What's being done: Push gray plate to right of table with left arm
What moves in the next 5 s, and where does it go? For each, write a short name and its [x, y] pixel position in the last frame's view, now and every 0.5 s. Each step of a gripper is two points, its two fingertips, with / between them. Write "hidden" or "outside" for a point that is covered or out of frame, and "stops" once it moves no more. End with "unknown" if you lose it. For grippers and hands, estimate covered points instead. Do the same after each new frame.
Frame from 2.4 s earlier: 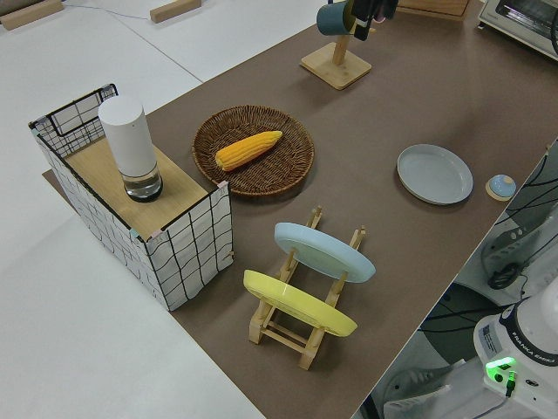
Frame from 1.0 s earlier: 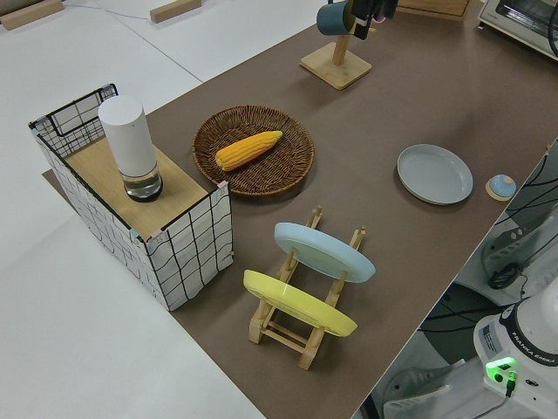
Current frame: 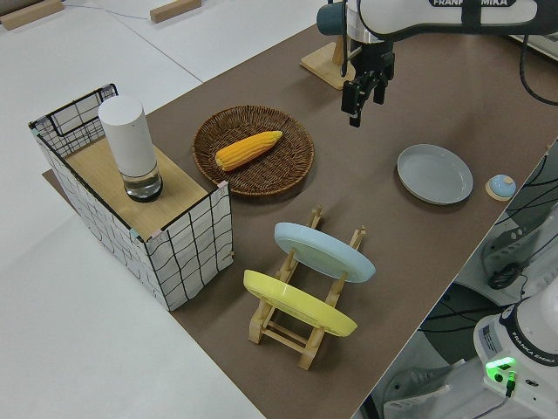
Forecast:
gray plate: [435, 175] [435, 175] [435, 175] [435, 175] [435, 175] [435, 174] [436, 173] [435, 171] [434, 170] [438, 160] [448, 148]
black robot gripper: [355, 125]/[378, 103] [376, 158]/[398, 134] [397, 191]/[418, 166] [404, 197]/[424, 173] [409, 198]/[428, 176] [413, 197]/[426, 182] [417, 194]/[422, 189] [418, 193]/[421, 189] [418, 191]/[421, 188] [427, 183]/[430, 179] [438, 170]/[440, 167]

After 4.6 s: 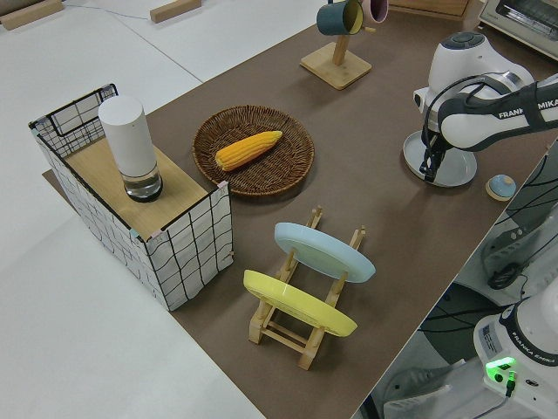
gray plate: [439, 158] [450, 146] [461, 134] [471, 122] [476, 113] [480, 105] [483, 98] [483, 96] stops
black robot gripper: [429, 181]/[432, 177] [440, 168]/[442, 164] [450, 155]/[453, 152] [461, 142]/[463, 139] [467, 132]/[469, 129] [471, 124]/[474, 121] [475, 116]/[477, 114] [477, 117]/[480, 110] [478, 118]/[483, 107] [478, 119]/[485, 103] [464, 112]/[473, 94]

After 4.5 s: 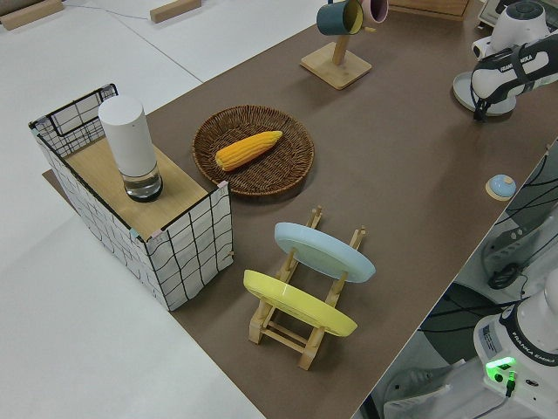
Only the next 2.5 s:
black robot gripper: [479, 120]/[486, 104] [465, 112]/[474, 95] [451, 105]/[462, 85] [435, 95]/[449, 74] [390, 61]/[413, 40] [377, 43]/[401, 20]

